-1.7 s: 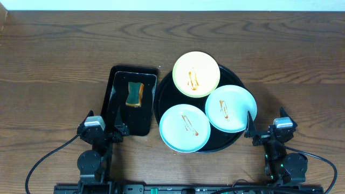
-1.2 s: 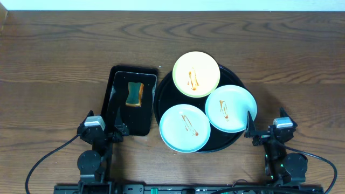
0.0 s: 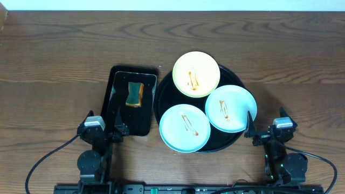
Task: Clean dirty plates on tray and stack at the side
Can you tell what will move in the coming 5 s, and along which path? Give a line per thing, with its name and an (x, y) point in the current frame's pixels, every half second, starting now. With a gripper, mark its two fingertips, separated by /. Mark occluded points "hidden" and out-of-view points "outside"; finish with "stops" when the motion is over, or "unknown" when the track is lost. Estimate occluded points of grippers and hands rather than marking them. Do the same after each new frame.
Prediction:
robot's left gripper: (93, 112)/(119, 109) (94, 112)/(120, 109) (97, 112)/(122, 108) (96, 104)/(122, 98) (96, 104)/(122, 98) (95, 81)/(121, 75) (118, 83)/(138, 81) (124, 91)/(139, 90) (126, 91)/(140, 90) (128, 91)/(140, 90) (131, 93)/(137, 92)
robot's right gripper: (249, 112)/(278, 108) (249, 111)/(279, 108) (249, 113)/(278, 111) (246, 110)/(274, 110) (240, 97)/(267, 95) (244, 95)/(271, 94) stops

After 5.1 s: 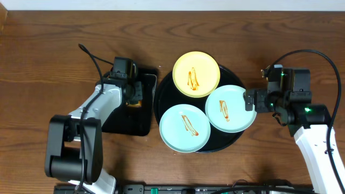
green and orange sponge: (135, 95) (135, 95) (133, 89) (132, 86) (132, 86) (132, 86) (133, 85) (142, 79) (161, 71) (205, 79) (225, 98)
robot's left gripper: (131, 93)/(137, 93) (133, 94)/(134, 94) (129, 83)/(130, 83) (129, 84)/(130, 84) (129, 84)/(130, 84) (129, 84)/(130, 84) (132, 83)/(133, 83) (139, 70)/(140, 70) (161, 68)/(162, 68) (207, 77)/(208, 78) (224, 100)/(225, 100)
robot's right gripper: (244, 95)/(272, 93) (245, 97)/(272, 96) (255, 100)/(271, 101) (249, 103)/(259, 104) (248, 104)/(254, 105) (250, 104)/(250, 104) stops

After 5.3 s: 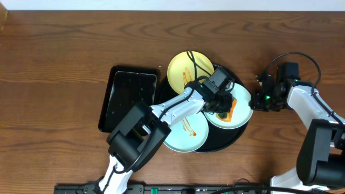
green and orange sponge: (227, 110) (227, 97) (227, 85) (226, 98) (214, 99) (193, 93) (157, 86) (131, 91) (126, 98) stops
light blue plate: (228, 105) (228, 105) (228, 106) (228, 106) (228, 106) (228, 106) (228, 106) (228, 105) (228, 105) (231, 101) (233, 95)
robot's left gripper: (227, 107)/(228, 107) (214, 101)/(215, 101) (226, 81)/(227, 82) (228, 97)/(229, 97) (210, 99)/(211, 99) (193, 84)/(194, 84) (147, 75)/(149, 75) (124, 91)/(126, 91) (122, 96)/(123, 95) stops
robot's right gripper: (250, 105)/(250, 105) (251, 106)/(251, 106) (251, 106)/(251, 106) (251, 106)/(251, 106) (251, 106)/(251, 106) (251, 107)/(251, 107) (250, 107)/(252, 107) (250, 106)/(250, 106) (251, 107)/(251, 107) (266, 94)/(266, 94) (258, 88)/(258, 88)

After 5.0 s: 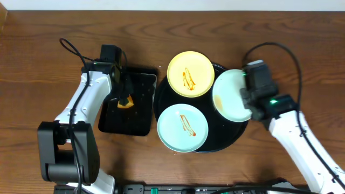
light blue plate: (233, 95) (227, 86) (231, 85) (283, 81) (284, 86) (284, 91) stops
robot's right gripper: (258, 88)/(258, 88) (246, 80)/(246, 80) (253, 79)/(253, 79) (311, 88)/(311, 88) (315, 98)/(317, 100) (272, 88)/(285, 94) (221, 107)/(240, 108) (202, 125)/(221, 126) (183, 140)/(204, 147) (176, 144)/(196, 154) (182, 148)/(191, 153)

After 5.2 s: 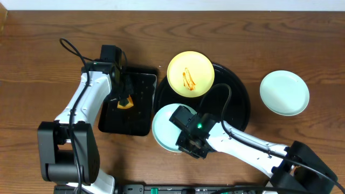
green and orange sponge: (125, 99) (125, 99) (125, 99) (127, 104) (135, 111) (144, 110) (146, 102) (145, 94) (144, 91) (162, 87) (202, 96)
light blue plate: (177, 128) (166, 140) (180, 130) (206, 117) (218, 110) (219, 109) (218, 110) (216, 112) (215, 113) (210, 115) (207, 117)
robot's left gripper: (122, 95)/(124, 94) (122, 95)/(124, 94) (122, 95)/(124, 94) (123, 97)/(124, 96) (133, 112)/(135, 111) (149, 106)/(150, 106) (146, 100)/(147, 99) (142, 90)/(143, 89) (141, 89)/(143, 89) (154, 82)/(155, 82) (203, 95)/(204, 95)
robot's right gripper: (184, 149)/(189, 152) (190, 150)/(190, 150) (205, 137)/(205, 137) (234, 118)/(234, 118) (245, 112)/(245, 112) (246, 111)/(246, 111) (245, 110)/(245, 110) (241, 109)/(241, 109) (240, 109)/(240, 109) (236, 111)/(236, 111) (231, 114)/(231, 114)

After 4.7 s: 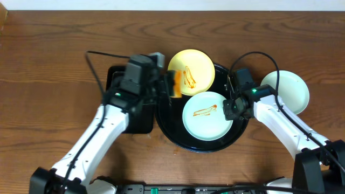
green and orange sponge: (174, 84) (212, 101) (218, 106) (218, 109) (212, 111) (210, 112) (210, 112) (199, 113) (186, 112) (185, 107) (180, 94)
light blue plate: (208, 116) (206, 117) (206, 117) (206, 117) (202, 118) stops
robot's left gripper: (172, 81)/(173, 81) (215, 101)/(216, 101) (217, 103)/(218, 103) (218, 108)/(219, 108) (208, 111)/(209, 110) (208, 111)/(209, 110) (207, 111)/(208, 110) (194, 113)/(195, 113) (182, 109)/(184, 109) (183, 102)/(184, 102) (171, 86)/(172, 87)
robot's right gripper: (232, 112)/(232, 112) (231, 114)/(231, 114) (231, 114)/(231, 114) (231, 114)/(231, 114) (231, 115)/(231, 115) (224, 116)/(228, 115) (224, 118)/(225, 118) stops

